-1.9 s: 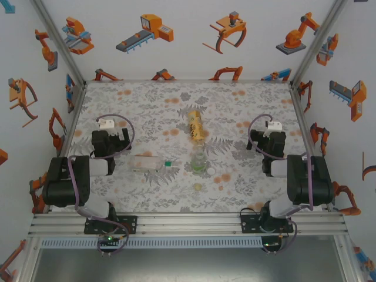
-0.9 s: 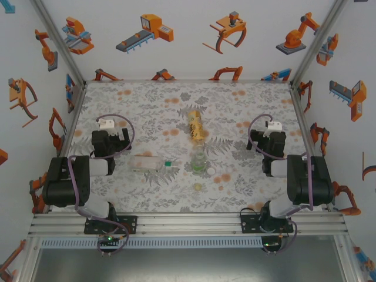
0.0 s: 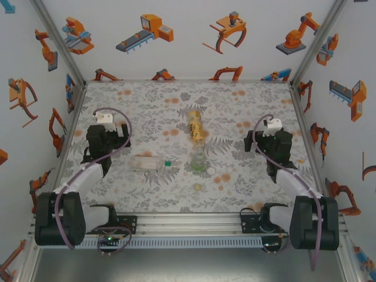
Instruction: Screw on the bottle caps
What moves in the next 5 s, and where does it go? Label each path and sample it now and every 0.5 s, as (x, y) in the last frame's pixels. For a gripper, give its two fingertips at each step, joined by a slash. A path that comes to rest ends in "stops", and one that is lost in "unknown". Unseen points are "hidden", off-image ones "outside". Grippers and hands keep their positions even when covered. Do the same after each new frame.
clear bottle with green label: (199, 160) (199, 160) (199, 160) (199, 160) (198, 160) (198, 159) (197, 159) (197, 158) (198, 156) (200, 153) (201, 146)
robot's left gripper: (107, 128)/(128, 127) (108, 128)/(129, 129) (112, 136)/(132, 136) (110, 136)/(131, 136) (111, 137)/(132, 138) (111, 138)/(132, 138) (112, 138)/(132, 139) (112, 138)/(133, 139) (119, 140)/(139, 142) (138, 128)/(152, 135) (166, 125)/(172, 145)
robot's right gripper: (247, 131)/(266, 130) (224, 148)/(239, 138) (211, 167)/(220, 153) (201, 167)/(209, 151) (194, 161)/(199, 144) (191, 158)/(194, 144) (189, 158)/(193, 144) (187, 156)/(192, 144) (188, 155)/(191, 145) (192, 149)/(197, 138) (195, 139)/(198, 128)

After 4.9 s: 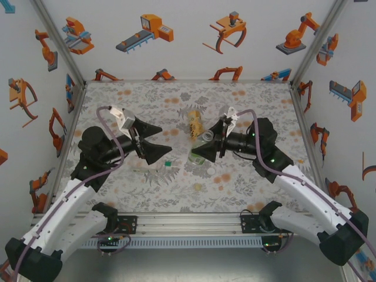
clear bottle with green label: (201, 147) (202, 143) (206, 140) (207, 140) (204, 141) (187, 142) (172, 144) (166, 146) (166, 146) (166, 144) (167, 143)
robot's left gripper: (159, 123)/(167, 140) (187, 129)/(189, 152) (214, 134)/(212, 157) (216, 141)/(214, 156) (215, 141)/(214, 154) (197, 140)/(199, 154) (173, 136)/(177, 149) (171, 141)/(175, 154) (171, 142)/(175, 154) (171, 140)/(177, 152) (172, 139)/(178, 149)
robot's right gripper: (194, 141)/(198, 130) (197, 137)/(198, 126) (202, 137)/(201, 124) (203, 138)/(203, 125) (207, 143)/(209, 123) (214, 148)/(220, 129) (208, 141)/(217, 133) (208, 146)/(218, 144) (205, 158)/(215, 159) (225, 158)/(234, 160) (227, 158)/(236, 160)

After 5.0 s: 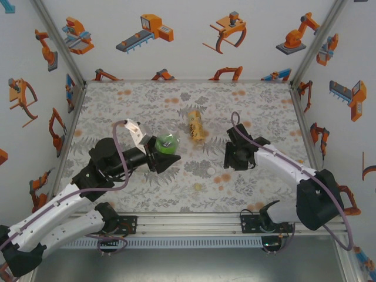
clear bottle with green label: (167, 143) (163, 141) (159, 140) stops
robot's left gripper: (172, 138)/(177, 149) (164, 136)/(171, 147) (163, 136)/(170, 146) stops

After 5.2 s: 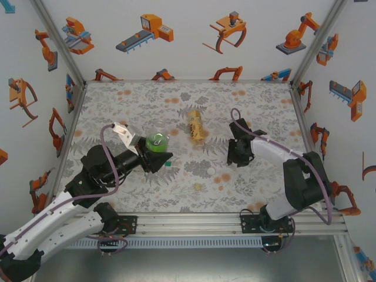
translucent bottle cap: (232, 167) (232, 167) (232, 167) (232, 167) (232, 167) (229, 167) (223, 167) stops
robot's right gripper: (230, 155)/(238, 157) (230, 158)/(239, 159) (231, 154)/(239, 156) (230, 156)/(238, 158) (230, 157)/(236, 158) (229, 157)/(233, 158) (220, 159)/(223, 160) (220, 158)/(224, 161) (226, 159)/(232, 163) (235, 155)/(243, 158) (223, 156)/(233, 157)

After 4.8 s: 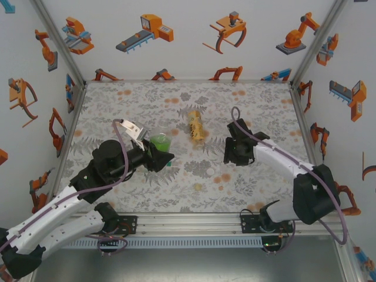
clear bottle with green label: (160, 139) (162, 138) (162, 137) (162, 137) (161, 137) (161, 136) (165, 145) (172, 157) (174, 162) (177, 167) (177, 169)
translucent bottle cap: (223, 167) (223, 167) (223, 167) (223, 167) (223, 167) (223, 167) (221, 161) (217, 154) (209, 158) (202, 162) (197, 164)
robot's left gripper: (163, 139)/(171, 146) (164, 138)/(172, 144) (164, 138)/(172, 144) (163, 137)/(171, 144) (163, 137)/(171, 143) (163, 137)/(171, 143) (166, 142)/(174, 150) (176, 158)/(179, 171) (178, 165)/(179, 179) stops
robot's right gripper: (227, 153)/(237, 155) (220, 158)/(229, 159) (220, 157)/(227, 158) (219, 157)/(227, 158) (219, 157)/(227, 158) (220, 158)/(226, 158) (221, 153)/(228, 153) (211, 140)/(216, 137) (204, 152)/(205, 144) (195, 163)/(195, 154) (192, 164)/(192, 154)

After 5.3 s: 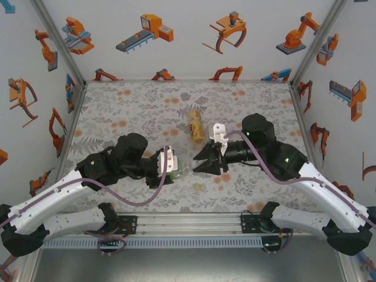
robot's right gripper: (191, 164)/(191, 154) (190, 166)/(190, 156) (190, 168)/(190, 157) (189, 149)/(194, 147) (195, 150)/(198, 156) (199, 140)/(206, 143) (198, 154)/(203, 144) (197, 173)/(195, 155) (195, 175)/(192, 159) (191, 173)/(189, 158) (190, 168)/(189, 158)

